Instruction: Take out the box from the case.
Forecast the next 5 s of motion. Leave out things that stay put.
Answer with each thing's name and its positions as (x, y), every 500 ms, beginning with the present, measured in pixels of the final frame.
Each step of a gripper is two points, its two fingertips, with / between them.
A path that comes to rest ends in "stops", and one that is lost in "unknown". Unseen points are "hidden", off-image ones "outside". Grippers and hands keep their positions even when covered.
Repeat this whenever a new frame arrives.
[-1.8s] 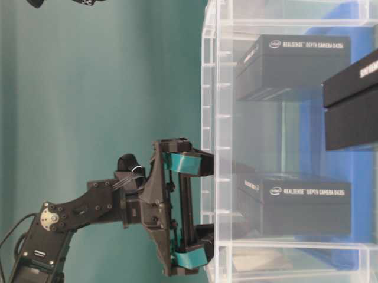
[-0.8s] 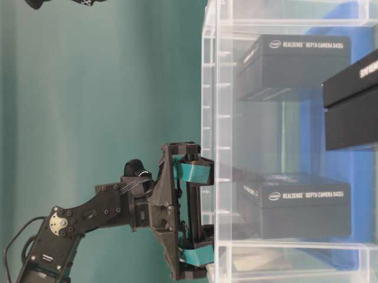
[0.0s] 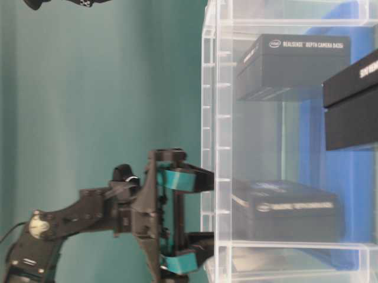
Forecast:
black RealSense camera box: (283, 211) (197, 208) (117, 222) (105, 224) (99, 225) (100, 226) (105, 234) (93, 248) (97, 267) (100, 267) (224, 272)
robot's left gripper: (248, 228)/(246, 187) (167, 223)/(163, 182) (99, 240)/(94, 198) (81, 241)/(75, 199) (81, 241)/(75, 199) (83, 242)/(77, 200) (86, 246)/(81, 200) (74, 280)/(69, 221) outside/(27, 264) outside/(31, 268) outside/(153, 278)

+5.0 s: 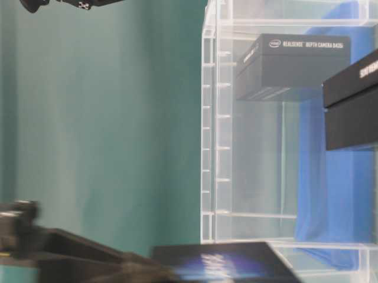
black RealSense camera box: (224, 272) (303, 275) (351, 276) (357, 273) (361, 271) stops
robot's left gripper: outside/(153, 278) outside outside outside outside/(359, 267) outside/(339, 272) outside/(156, 277) outside/(85, 276) outside outside outside

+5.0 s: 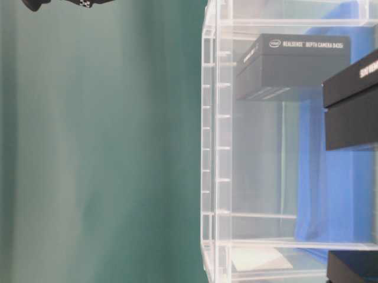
robot's right gripper: outside outside outside (166, 52)/outside (172, 105)/(184, 43) (174, 107)/(186, 44) (176, 107)/(188, 44) (178, 107)/(189, 44) (197, 102)/(204, 39) (217, 103)/(223, 40) (232, 105)/(237, 42)

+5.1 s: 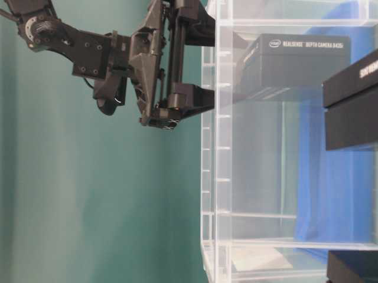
black RealSense camera box: (294, 67) (294, 67) (290, 66) (282, 64) (264, 60) (211, 53) (170, 53) (156, 54) (155, 53) (155, 52) (151, 45)
robot's right gripper: (235, 106)/(241, 44) (252, 109)/(258, 47) (255, 105)/(259, 52) (254, 102)/(258, 56) (223, 94)/(225, 48) (168, 86)/(172, 39) (131, 87)/(136, 39) (120, 85)/(125, 37) (120, 85)/(125, 37) (120, 84)/(125, 37) (115, 79)/(119, 30)

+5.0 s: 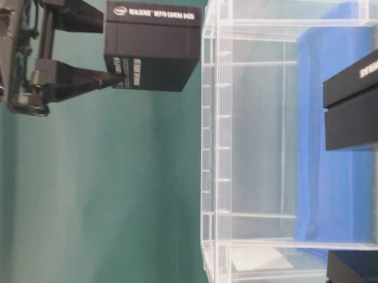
black RealSense camera box: (152, 45) (142, 29) (135, 12) (148, 8) (229, 6) (304, 2) (335, 1) (335, 1) (350, 1) (354, 1) (354, 1)
robot's right gripper: (116, 80)/(120, 31) (102, 66)/(106, 7) (83, 19)/outside outside outside outside outside outside outside outside outside

